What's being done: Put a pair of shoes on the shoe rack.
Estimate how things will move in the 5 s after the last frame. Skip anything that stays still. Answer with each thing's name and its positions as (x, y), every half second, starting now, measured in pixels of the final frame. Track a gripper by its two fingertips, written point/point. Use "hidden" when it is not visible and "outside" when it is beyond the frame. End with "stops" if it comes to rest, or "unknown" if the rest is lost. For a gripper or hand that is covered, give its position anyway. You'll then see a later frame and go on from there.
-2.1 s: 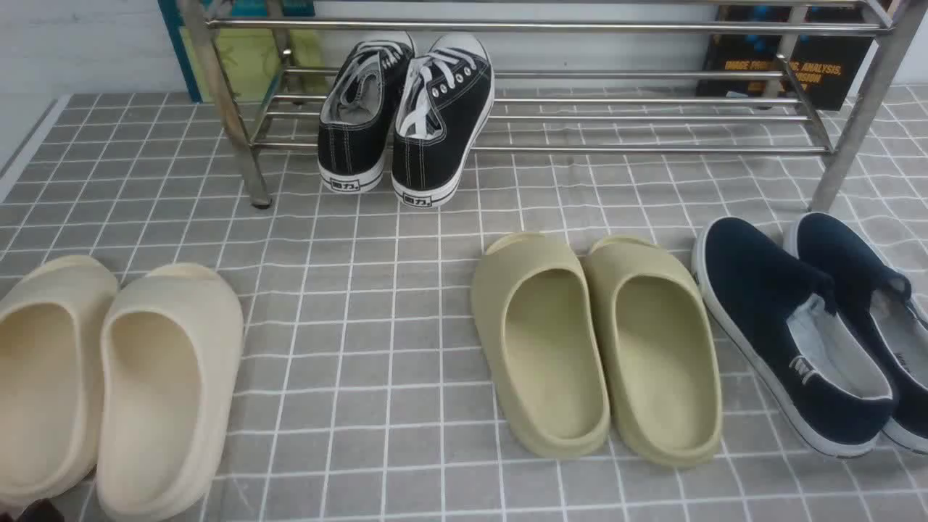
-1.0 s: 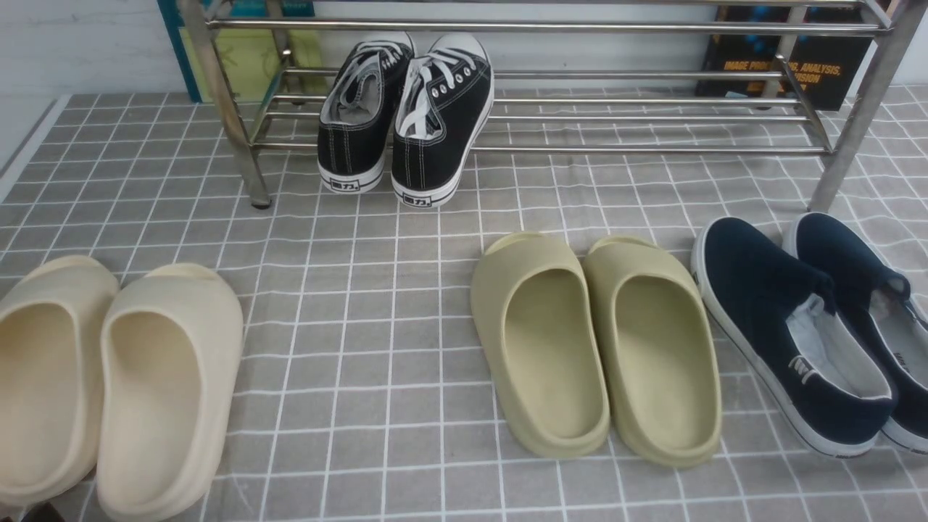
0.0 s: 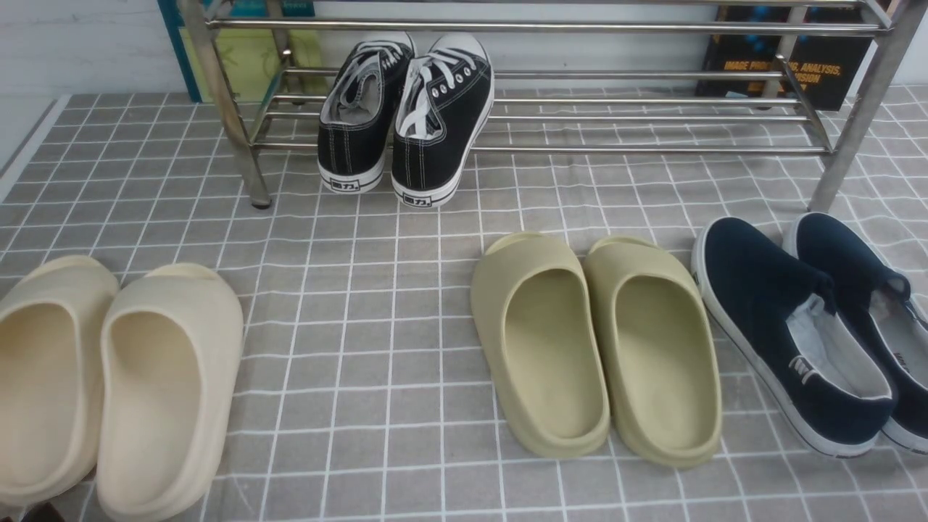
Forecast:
navy slip-on shoe: (793, 335) (793, 335) (793, 335) (793, 335) (800, 316) (804, 255) (755, 162) (734, 165) (755, 180) (765, 193) (721, 184)
robot's right gripper: outside outside outside (872, 375)/(897, 366) (793, 411)/(824, 398) (796, 307)/(801, 306) (728, 253)/(733, 252) (689, 243)/(693, 242) (696, 219)/(700, 218) (750, 255)/(755, 254) (706, 245)/(710, 244)

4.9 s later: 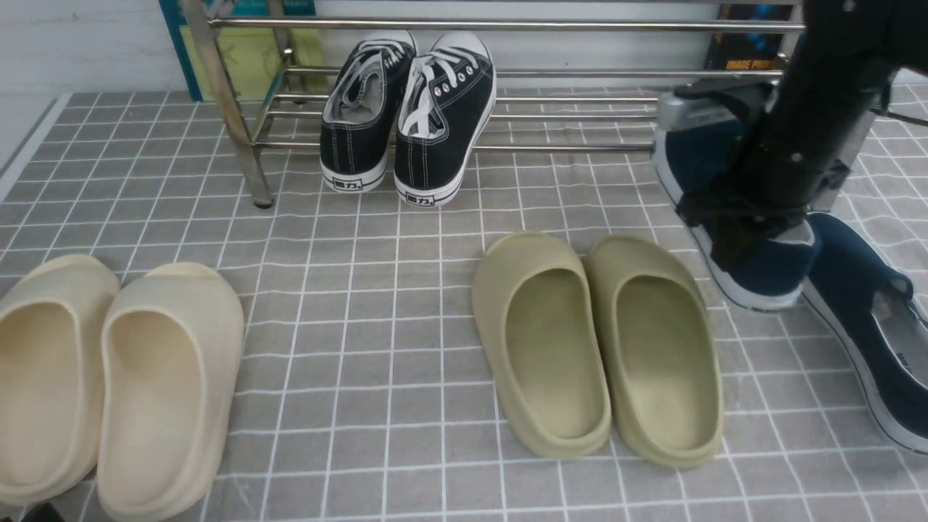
navy slip-on shoe: (734, 197) (671, 133) (670, 128) (664, 117) (661, 119) (660, 113) (652, 93) stops
navy slip-on shoe: (874, 329) (874, 329) (874, 329) (874, 329) (874, 329) (874, 329) (874, 329) (874, 329) (874, 329) (874, 329) (865, 282)
robot's right gripper: (721, 261)/(726, 260) (658, 188)/(662, 187) (657, 182)/(661, 180) (638, 159)/(672, 149) (699, 109)/(710, 105) (685, 191)/(685, 191) (673, 148)/(677, 147) (708, 130)/(762, 114) (866, 323)/(921, 308) (885, 371)/outside (892, 400)/(902, 398)

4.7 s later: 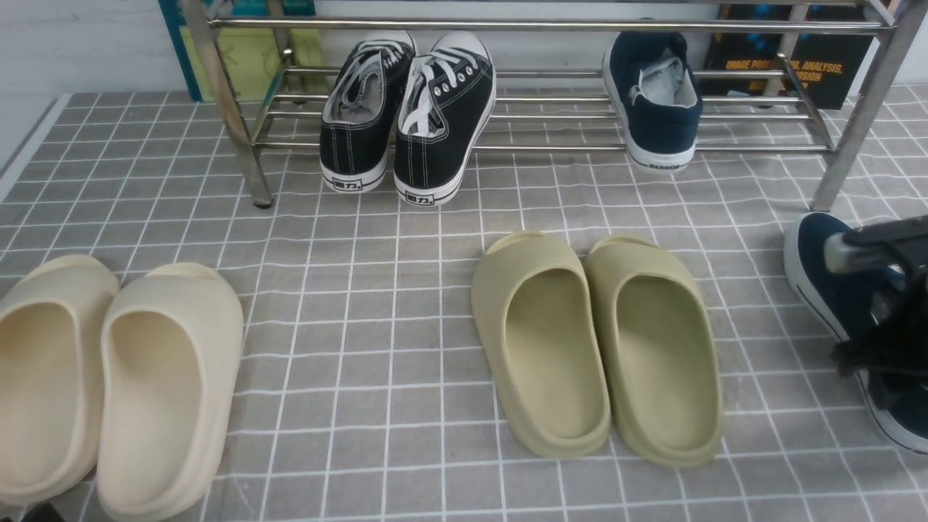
navy slip-on shoe: (874, 329) (857, 240) (836, 178) (789, 134) (756, 114) (750, 112) (750, 113) (750, 110) (744, 100) stops
robot's right gripper: (879, 391)/(927, 384) (903, 363)/(909, 362) (835, 236)/(840, 235) (779, 195)/(784, 194) (739, 170)/(743, 169) (734, 135)/(769, 126) (795, 131)/(815, 126) (789, 192)/(789, 192) (791, 166)/(791, 166) (924, 58)/(925, 58) outside

